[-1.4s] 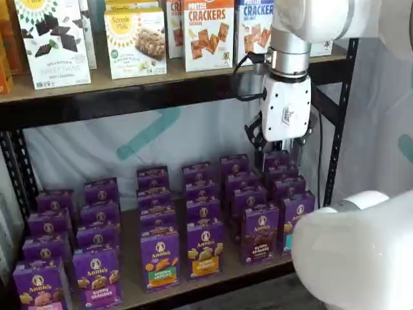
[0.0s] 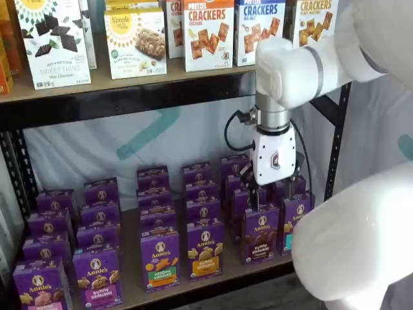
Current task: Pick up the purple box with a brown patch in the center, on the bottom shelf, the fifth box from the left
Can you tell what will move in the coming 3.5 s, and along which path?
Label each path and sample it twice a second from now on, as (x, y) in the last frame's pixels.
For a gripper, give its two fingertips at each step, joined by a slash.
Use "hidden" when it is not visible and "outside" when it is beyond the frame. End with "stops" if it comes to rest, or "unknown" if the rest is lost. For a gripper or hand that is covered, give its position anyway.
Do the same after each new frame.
white two-finger gripper: (256, 211)/(290, 202) (250, 220)/(282, 213) (245, 220)/(275, 213) (246, 221)/(275, 215) (248, 220)/(274, 214) (248, 216)/(273, 211) (248, 214)/(272, 209) (248, 212)/(272, 207)

